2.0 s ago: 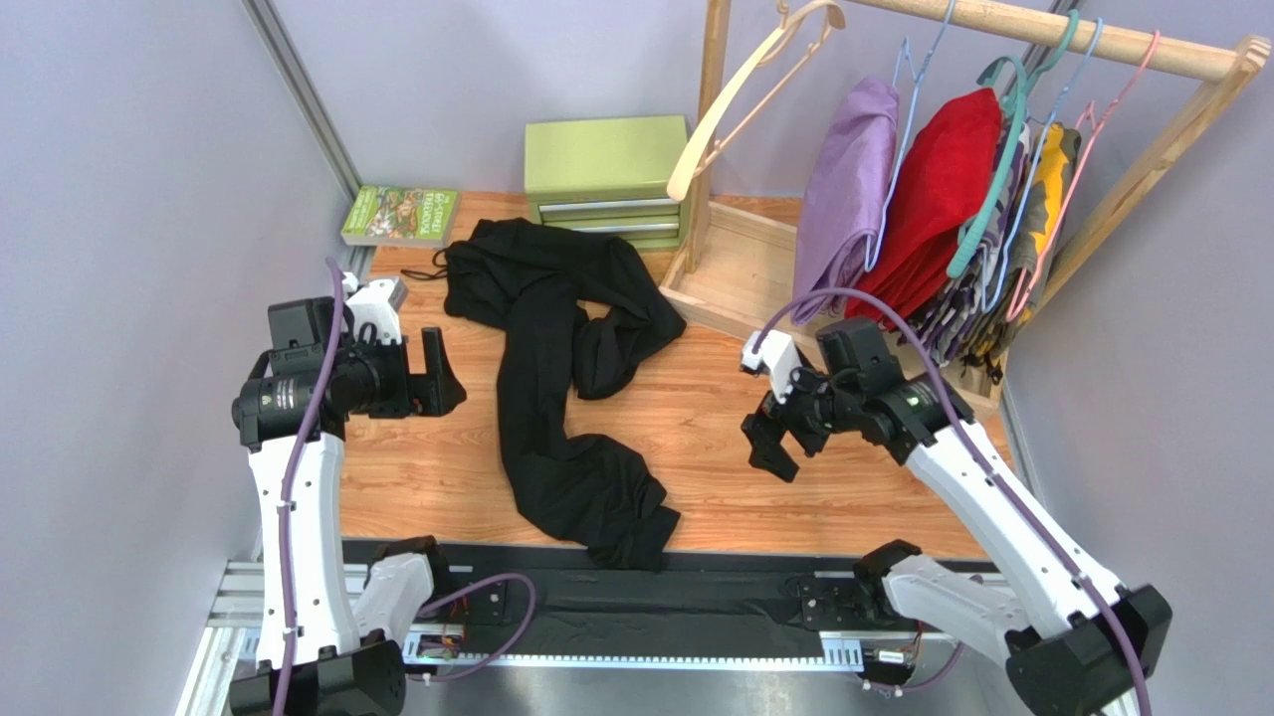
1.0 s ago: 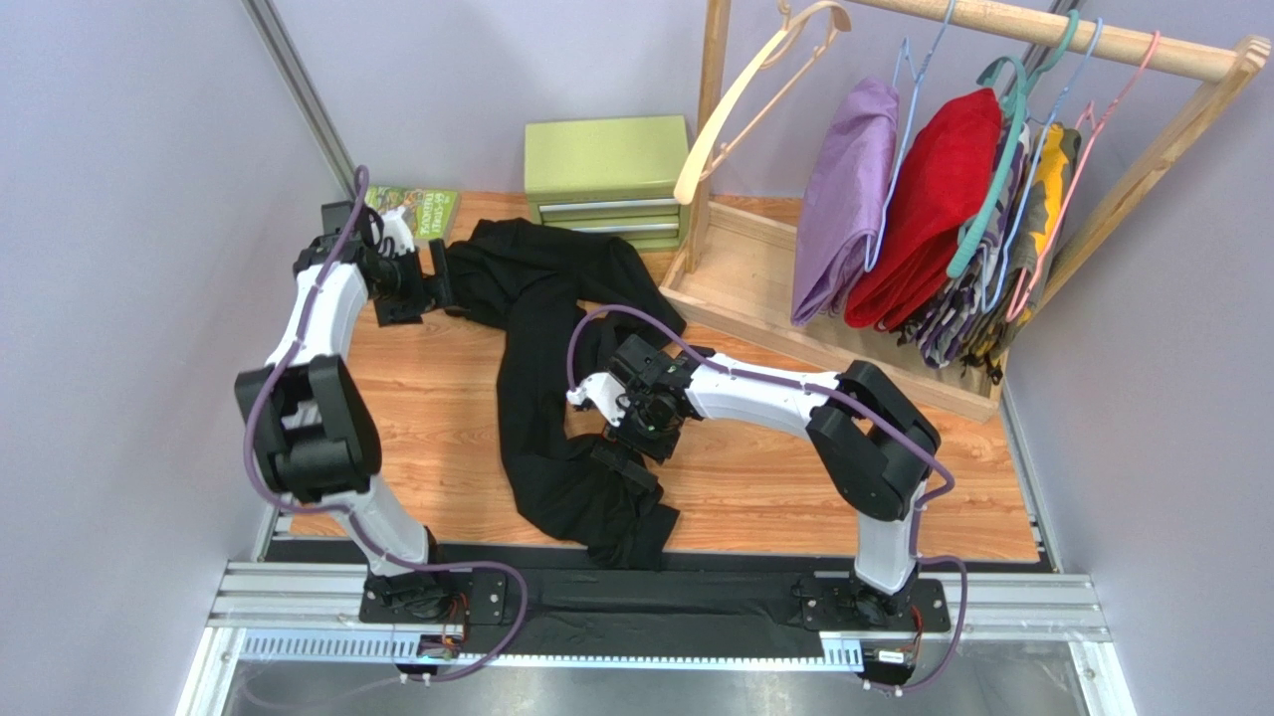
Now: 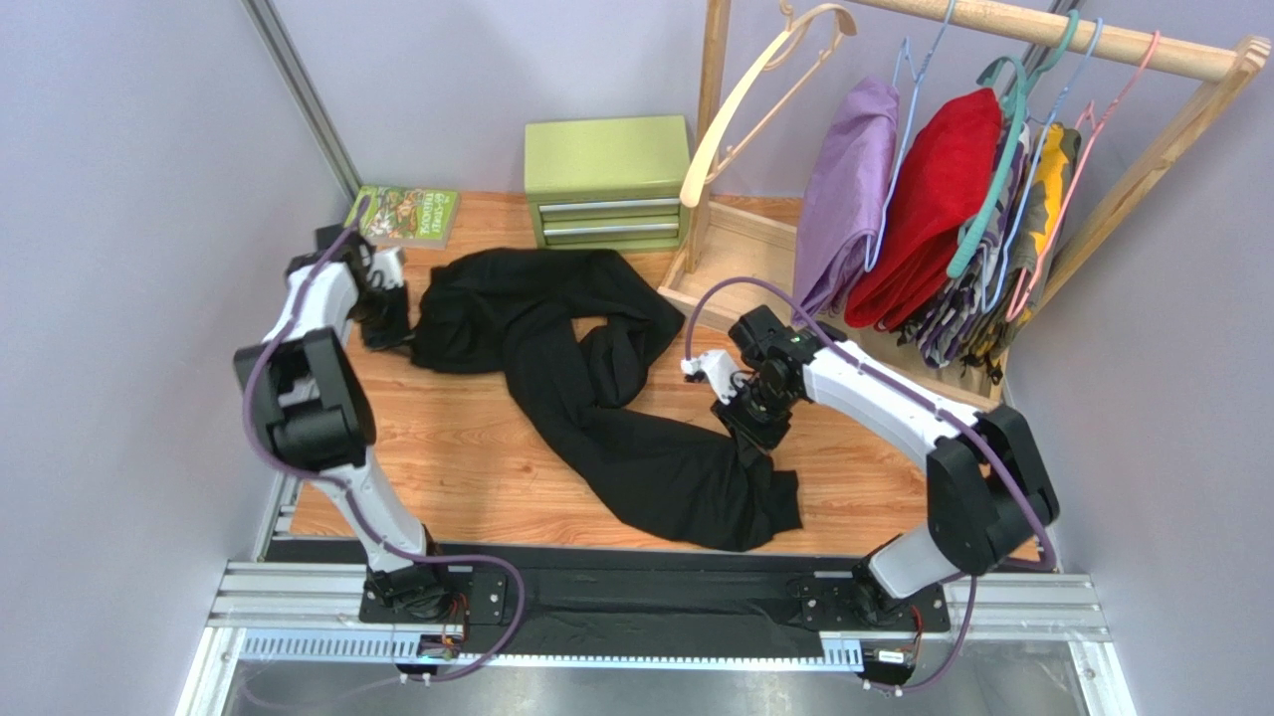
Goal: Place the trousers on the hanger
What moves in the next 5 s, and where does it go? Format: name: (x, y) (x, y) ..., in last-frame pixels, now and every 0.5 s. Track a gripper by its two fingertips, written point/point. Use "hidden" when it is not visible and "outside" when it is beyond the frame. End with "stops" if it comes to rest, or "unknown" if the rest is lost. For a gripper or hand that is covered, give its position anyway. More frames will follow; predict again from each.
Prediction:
black trousers: (599, 390) (545, 432) (545, 432) (558, 428) (583, 428) (585, 428) (587, 423) (589, 411) (588, 427) (570, 450) (568, 454)
robot's left gripper: (417, 355)/(417, 355) (333, 416)/(333, 416) (344, 418)/(344, 418) (339, 412)/(339, 412) (352, 389)/(352, 389) (353, 392)/(353, 392) (308, 374)/(308, 374) (357, 379)/(357, 379) (302, 408)/(302, 408) (294, 430)/(316, 436) (362, 383)/(388, 386)
robot's right gripper: (745, 464)/(745, 464) (706, 433)/(732, 398) (609, 407)/(634, 377) (742, 339)/(742, 339) (789, 396)/(820, 364) (801, 493)/(823, 461) (880, 439)/(880, 439) (884, 425)/(884, 425) (915, 476)/(915, 476) (877, 471)/(908, 439) (759, 428)/(788, 398)

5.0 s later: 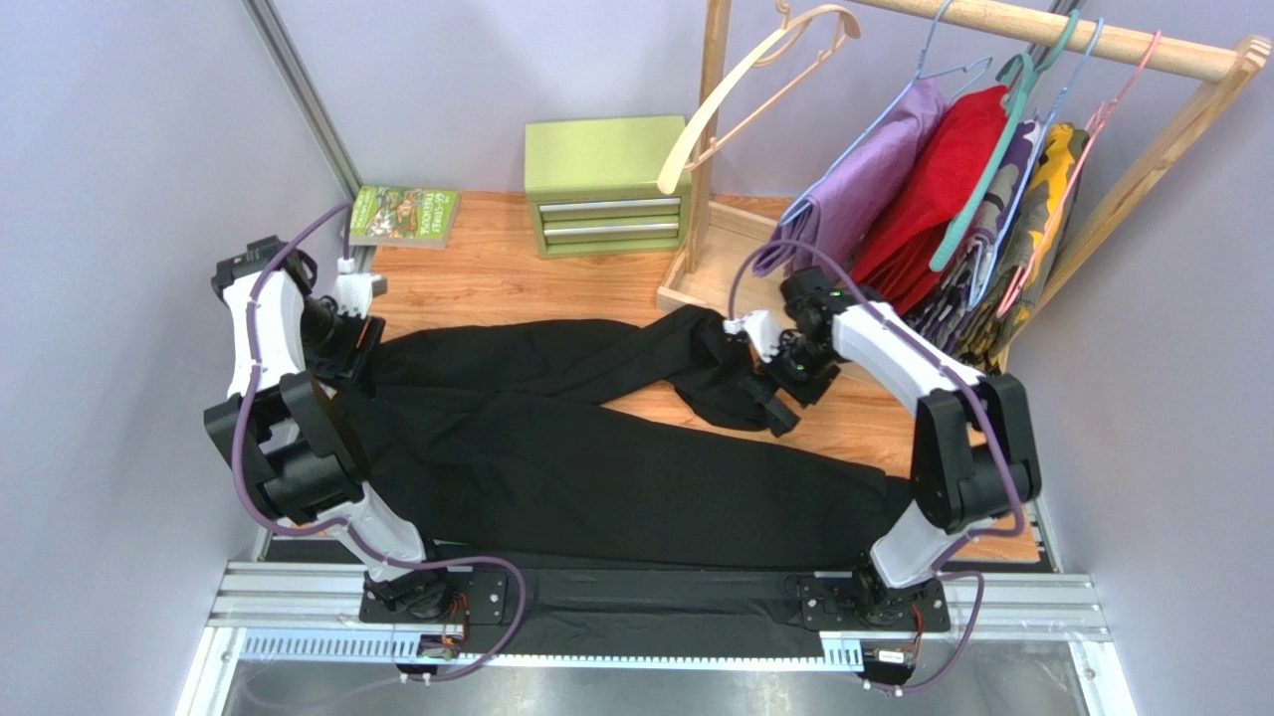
robot's left gripper: (348, 390)/(375, 394) (384, 381)/(396, 380) (381, 398)/(381, 398) (351, 400)/(351, 400) stops
robot's right gripper: (777, 433)/(804, 401) (767, 395)/(767, 395) (856, 375)/(861, 366) (844, 430)/(860, 385) (845, 406)/(845, 406) (840, 480)/(848, 446) (845, 409)/(863, 377) (867, 388)/(868, 386) (852, 436)/(865, 393) (830, 405)/(839, 386) (814, 429)/(816, 426)

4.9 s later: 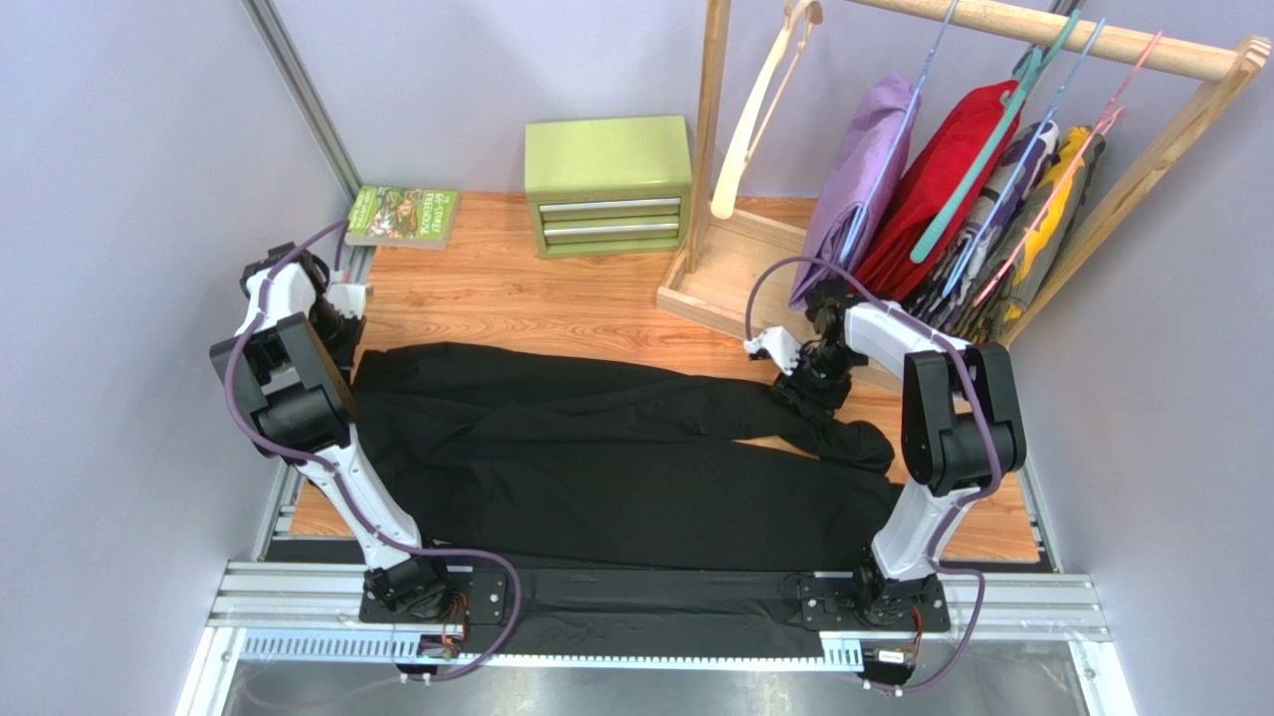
robot's left gripper: (348, 391)/(348, 391) (350, 391)/(350, 391) (353, 389)/(353, 389) (423, 331)/(439, 339) (544, 350)/(552, 361) (513, 331)/(513, 331) (497, 321)/(505, 328) (480, 344)/(488, 349) (461, 373)/(461, 373) (457, 349)/(474, 357) (430, 391)/(449, 398)
robot's right gripper: (812, 430)/(820, 417) (826, 373)/(826, 373) (853, 487)/(858, 462) (846, 453)/(857, 418) (851, 443)/(857, 426) (862, 414)/(862, 414) (861, 423)/(876, 397) (851, 408)/(855, 402) (906, 442)/(906, 442) (879, 452)/(904, 421) (876, 487)/(893, 459)

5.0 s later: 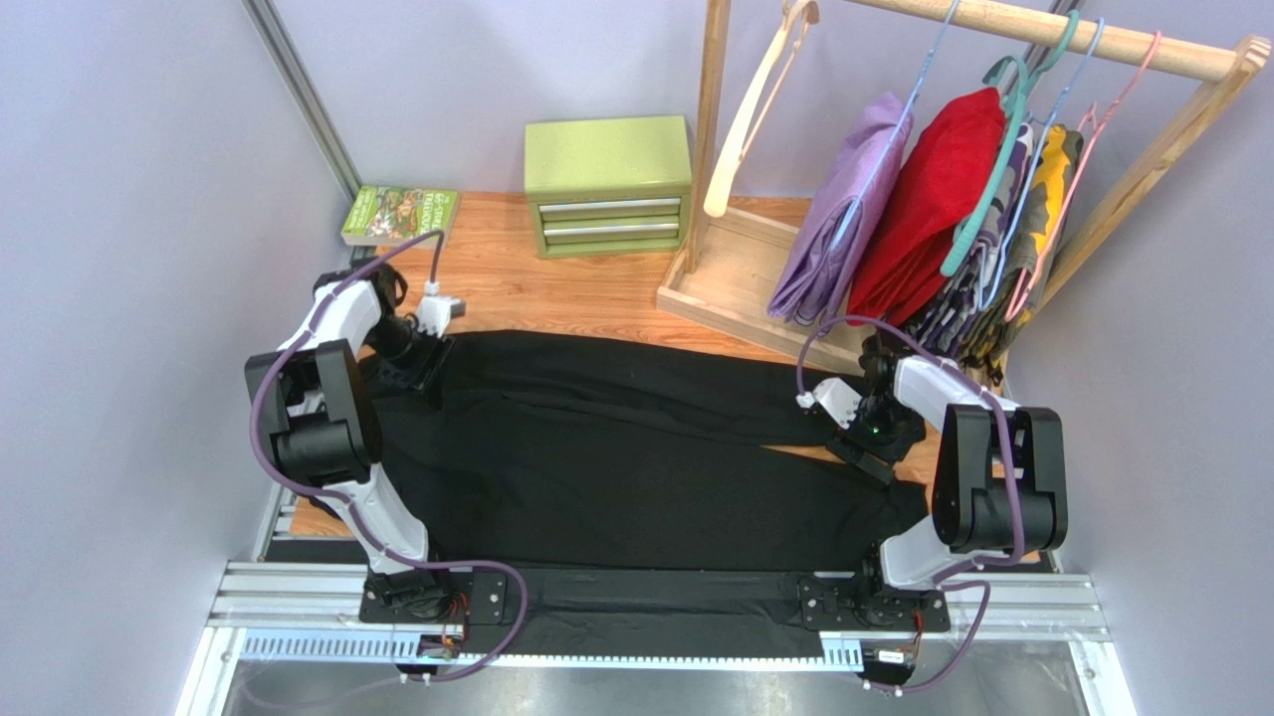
black trousers: (583, 455) (589, 457) (593, 457) (595, 463) (597, 467) (597, 467) (597, 467) (598, 466) (609, 454) (614, 477) (635, 452)
robot's left gripper: (424, 402)/(442, 408) (406, 424)/(422, 430) (406, 336)/(418, 340) (412, 401)/(418, 404) (398, 362)/(411, 370) (395, 356)/(407, 364) (394, 350)/(406, 362) (404, 364)/(404, 364) (380, 331)/(380, 331) (381, 452)/(381, 452) (389, 435)/(389, 435)
robot's right gripper: (880, 488)/(897, 460) (877, 453)/(890, 430) (854, 419)/(859, 413) (867, 465)/(871, 458) (868, 419)/(880, 400) (868, 420)/(884, 397) (873, 414)/(873, 414) (875, 406)/(875, 406) (895, 393)/(895, 393) (893, 527)/(893, 527) (894, 446)/(894, 446)

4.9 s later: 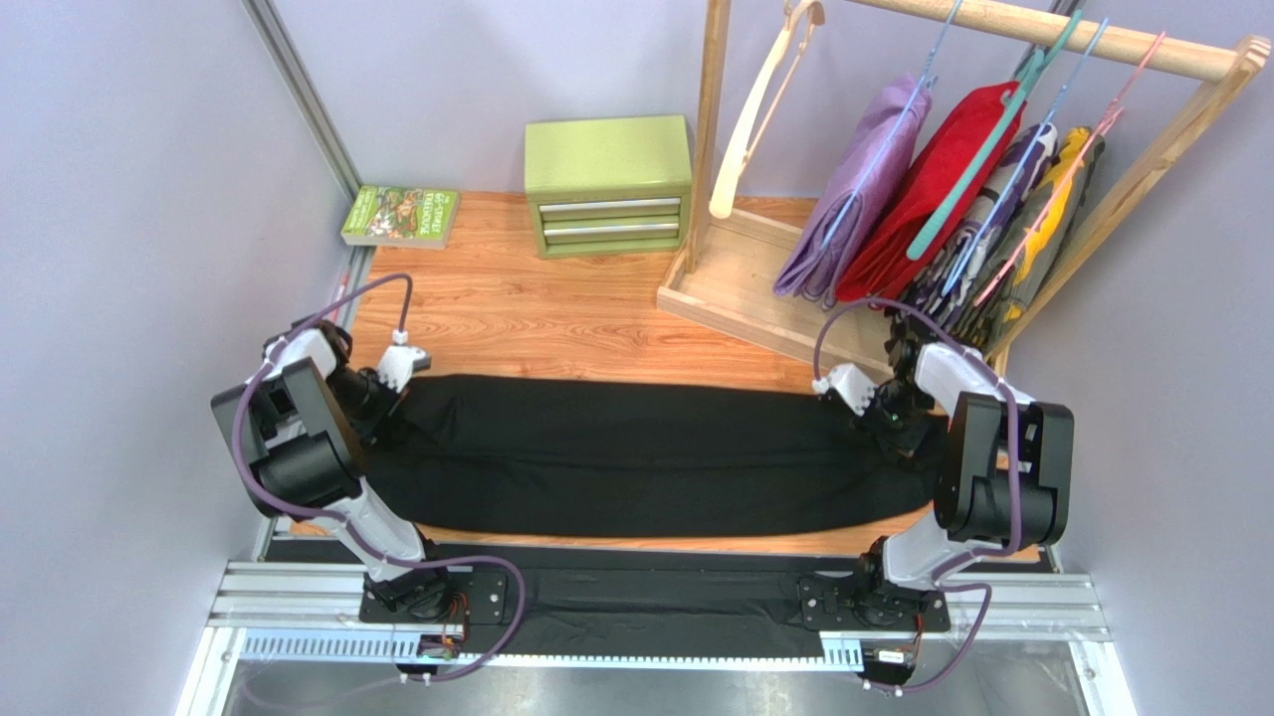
robot's left gripper: (390, 449)/(390, 449) (358, 370)/(358, 370) (379, 484)/(379, 484) (339, 364)/(339, 364) (368, 455)/(374, 459) (390, 370)/(408, 402) (427, 389)/(433, 424) (424, 389)/(424, 389) (391, 344)/(391, 344) (411, 472)/(411, 472) (384, 398)/(384, 398)
robot's right gripper: (894, 461)/(894, 461) (921, 418)/(921, 418) (912, 509)/(912, 509) (930, 399)/(930, 399) (920, 500)/(920, 500) (929, 472)/(929, 472) (932, 464)/(932, 464) (939, 439)/(939, 439) (963, 430)/(963, 430) (935, 517)/(935, 517) (938, 467)/(938, 467)

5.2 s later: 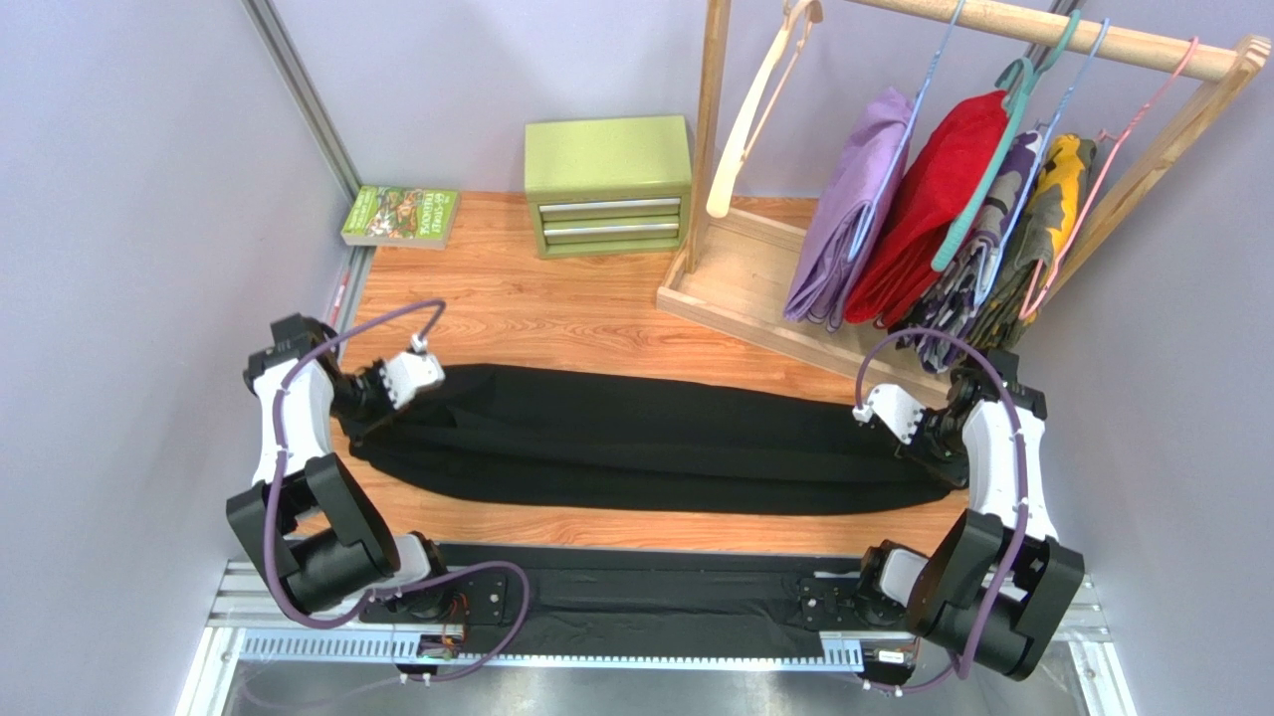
black trousers: (647, 440) (643, 444) (631, 424) (631, 424) (633, 425) (644, 430) (658, 434) (638, 433) (618, 431) (589, 425) (563, 418)
robot's left gripper: (390, 427)/(390, 427) (387, 466)/(387, 466) (367, 401)/(397, 442) (404, 377)/(437, 417) (409, 379)/(441, 418) (401, 368)/(441, 401) (400, 369)/(444, 392) (401, 386)/(445, 388) (381, 394)/(427, 390) (389, 412)/(424, 407) (399, 416)/(422, 413)
robot's right gripper: (937, 475)/(937, 475) (922, 501)/(930, 481) (921, 471)/(954, 442) (897, 433)/(948, 434) (887, 431)/(922, 436) (955, 442)/(955, 442) (891, 442)/(891, 442) (834, 435)/(834, 435) (738, 387)/(738, 387) (610, 355)/(610, 355) (512, 351)/(513, 351)

